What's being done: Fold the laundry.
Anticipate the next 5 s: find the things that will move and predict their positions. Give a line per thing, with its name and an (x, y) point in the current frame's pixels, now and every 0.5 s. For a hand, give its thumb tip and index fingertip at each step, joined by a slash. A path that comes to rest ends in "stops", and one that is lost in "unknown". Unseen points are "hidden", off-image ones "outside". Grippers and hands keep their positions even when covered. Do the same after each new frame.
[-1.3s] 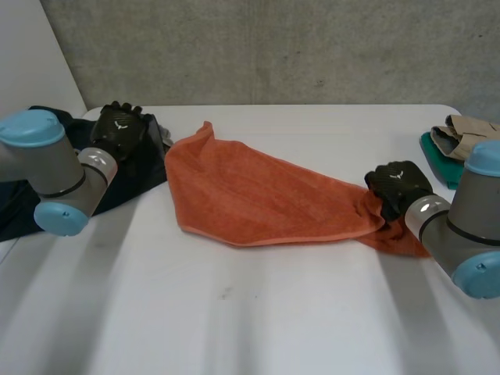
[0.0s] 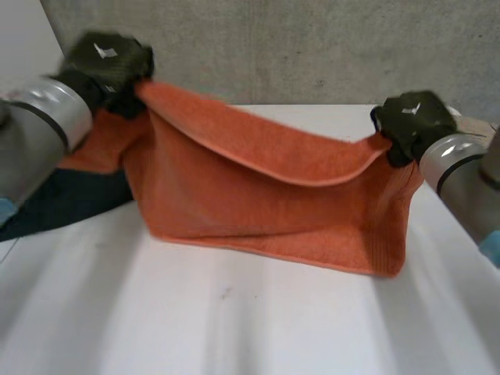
orange towel: (254, 184) (252, 165) (252, 157) (261, 184) (260, 188) (268, 141) (277, 82) (277, 49) (262, 138) (264, 176) (264, 183)
left black-gloved robot hand: (136, 108)/(147, 80) (140, 129)/(151, 103) (142, 161)/(154, 132) (135, 219)/(150, 181) (137, 207)/(149, 181) outside outside outside (114, 157)/(127, 129) (123, 222)/(138, 193) (121, 234)/(138, 205)
right black-gloved robot hand: (393, 159)/(378, 130) (385, 156)/(372, 130) (381, 162)/(369, 137) (387, 199)/(376, 172) (378, 225)/(363, 191) outside outside outside (410, 147)/(401, 126) (406, 195)/(396, 175) (411, 200)/(400, 181)

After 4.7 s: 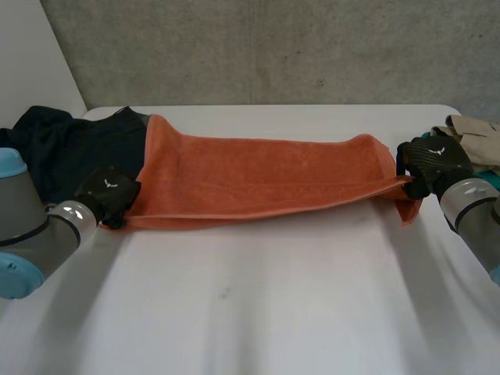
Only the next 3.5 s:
orange towel: (264, 176) (264, 187) (264, 213) (264, 219) (272, 141) (274, 101) (273, 145) (277, 167)
left black-gloved robot hand: (120, 225)/(135, 196) (122, 240)/(140, 212) (89, 265)/(116, 234) (104, 207)/(124, 185) (98, 87)/(110, 74) (98, 51)/(104, 38) (112, 132)/(117, 113) (112, 159)/(119, 138)
right black-gloved robot hand: (411, 192)/(401, 172) (411, 206)/(399, 187) (433, 249)/(406, 226) (428, 226)/(405, 203) (449, 113)/(437, 88) (445, 82)/(438, 58) (418, 174)/(409, 155) (423, 207)/(418, 188)

